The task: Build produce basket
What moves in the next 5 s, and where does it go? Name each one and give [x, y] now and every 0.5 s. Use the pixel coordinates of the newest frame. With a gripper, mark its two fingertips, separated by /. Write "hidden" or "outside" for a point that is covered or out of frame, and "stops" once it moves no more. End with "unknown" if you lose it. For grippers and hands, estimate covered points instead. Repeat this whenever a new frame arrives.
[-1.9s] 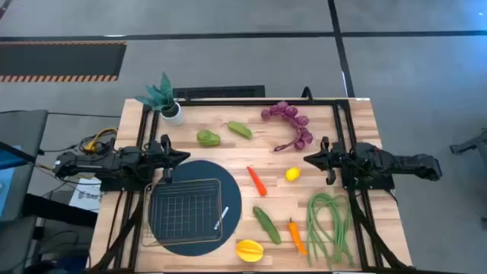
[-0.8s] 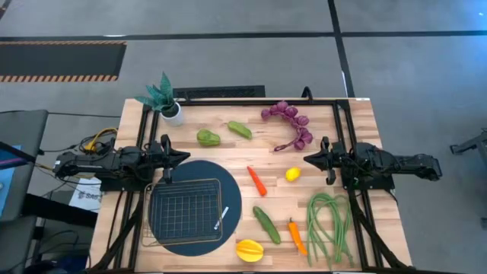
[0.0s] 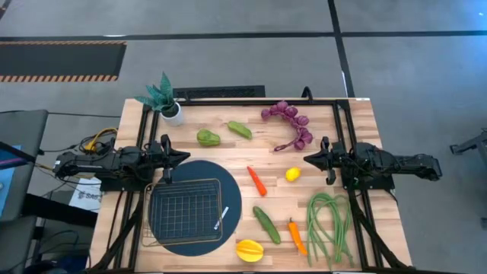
robot's left gripper: [191, 155]/[191, 155] [191, 155]/[191, 155] [191, 155]/[191, 155] [191, 155]/[191, 155] [189, 147]/[189, 147] [188, 144]/[188, 144] [187, 143]/[187, 143] [186, 141]/[186, 141] [188, 147]/[188, 148] [181, 134]/[183, 138] [178, 120]/[181, 125]
robot's right gripper: [304, 159]/[304, 158] [304, 159]/[304, 158] [304, 159]/[304, 158] [304, 159]/[304, 157] [310, 143]/[310, 142] [307, 138]/[308, 138] [292, 129]/[298, 127] [279, 122]/[285, 119] [296, 130]/[304, 126] [293, 128]/[301, 126] [296, 133]/[304, 130]

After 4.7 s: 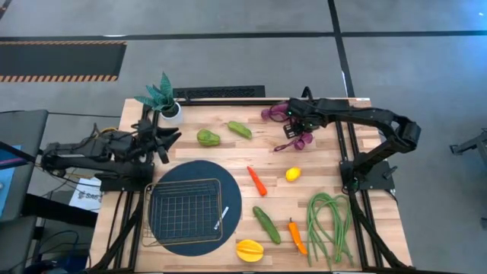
purple onion string: [291, 123] [287, 122] [283, 122] [279, 121] [274, 121] [276, 123] [273, 123] [258, 110] [247, 105] [249, 106] [252, 107]
robot's left gripper: [180, 129]/[182, 133] [178, 120]/[180, 124] [178, 122]/[180, 126] [178, 122]/[180, 126] [177, 123]/[180, 127] [177, 123]/[180, 127] [177, 123]/[180, 127] [177, 122]/[180, 125] [193, 109]/[196, 114] [213, 108]/[213, 114] [235, 122]/[234, 132]
robot's right gripper: [297, 131]/[305, 128] [294, 131]/[302, 129] [285, 127]/[292, 126] [282, 129]/[289, 128] [280, 132]/[284, 131] [281, 126]/[282, 126] [282, 129]/[283, 129] [270, 112]/[270, 112] [265, 107]/[265, 107] [270, 107]/[270, 107] [273, 107]/[273, 106]

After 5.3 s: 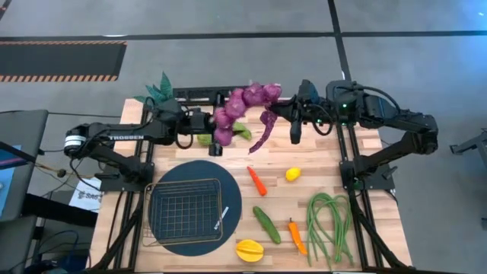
purple onion string: [249, 110] [239, 114] [237, 113] [234, 113] [229, 114] [196, 143] [177, 202] [175, 211] [181, 212] [186, 203] [186, 209]
robot's left gripper: [245, 115]/[245, 128] [237, 101]/[239, 115] [236, 93]/[239, 104] [237, 99]/[237, 99] [236, 99]/[236, 99] [198, 133]/[198, 133] [190, 195]/[190, 195] [183, 206]/[183, 206] [189, 205]/[189, 206] [194, 191]/[196, 197] [196, 180]/[200, 189]
robot's right gripper: [269, 109]/[269, 108] [258, 112]/[258, 112] [244, 115]/[244, 115] [250, 118]/[251, 116] [267, 108]/[272, 97] [314, 88]/[321, 81] [322, 80]/[330, 75] [323, 80]/[331, 74] [323, 81]/[331, 75] [323, 86]/[330, 79] [316, 96]/[322, 89]

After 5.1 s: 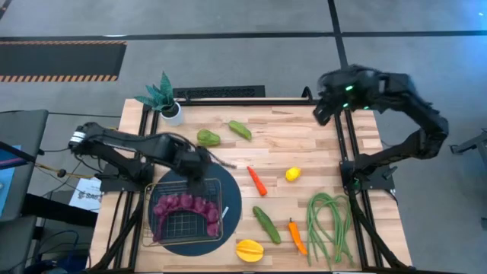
red-orange carrot: [257, 181] [257, 181] [257, 181] [258, 181] [259, 181] [257, 172] [256, 136] [268, 118] [264, 121] [254, 118] [251, 118]
robot's left gripper: [198, 167]/[202, 176] [173, 127]/[178, 136] [161, 121]/[166, 131] [161, 122]/[166, 132] [162, 123]/[166, 133] [161, 122]/[166, 132] [183, 107]/[187, 119] [228, 103]/[228, 118] [257, 104]/[254, 116] [257, 108]/[253, 120] [256, 112]/[256, 113]
robot's right gripper: [310, 104]/[316, 97] [273, 151]/[279, 146] [251, 176]/[257, 171] [253, 180]/[260, 175] [253, 184]/[260, 179] [254, 179]/[255, 178] [252, 127]/[252, 126] [264, 120]/[265, 118] [264, 123]/[264, 122] [251, 118]/[252, 117] [247, 120]/[248, 119]

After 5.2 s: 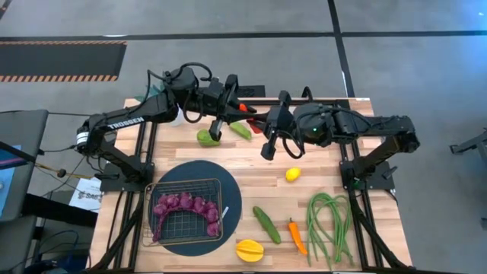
red-orange carrot: [251, 119] [233, 125] [196, 162] [179, 204] [179, 226] [184, 224] [189, 223] stops
robot's left gripper: [256, 112]/[256, 112] [245, 112]/[245, 113] [201, 159]/[201, 159] [194, 204]/[194, 204] [190, 221]/[190, 221] [198, 203]/[201, 210] [199, 135]/[206, 143] [184, 113]/[192, 121] [176, 112]/[183, 120] stops
robot's right gripper: [247, 121]/[248, 119] [265, 115]/[272, 98] [294, 98]/[298, 93] [303, 84]/[304, 84] [302, 85]/[302, 85] [301, 88]/[301, 88] [300, 93]/[302, 91] [253, 101]/[256, 96] [241, 125]/[246, 119] [239, 135]/[243, 129] [239, 134]/[244, 127]

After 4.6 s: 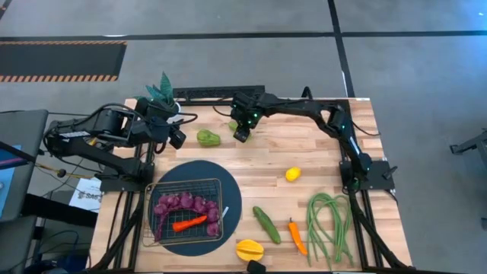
robot's left gripper: [174, 112]/[182, 119] [174, 112]/[183, 119] [175, 113]/[183, 120] [175, 114]/[183, 121] [175, 114]/[183, 121] [176, 115]/[183, 122] [176, 115]/[183, 123] [176, 115]/[183, 123] [192, 124]/[197, 133] [203, 122]/[207, 130] [209, 129]/[211, 138]
robot's right gripper: [239, 135]/[243, 128] [239, 134]/[244, 127] [239, 134]/[244, 128] [241, 135]/[245, 130] [240, 141]/[244, 136] [242, 135]/[248, 127] [242, 134]/[249, 127] [240, 139]/[246, 134] [245, 132]/[249, 126] [281, 109]/[289, 101] [309, 102]/[317, 96]

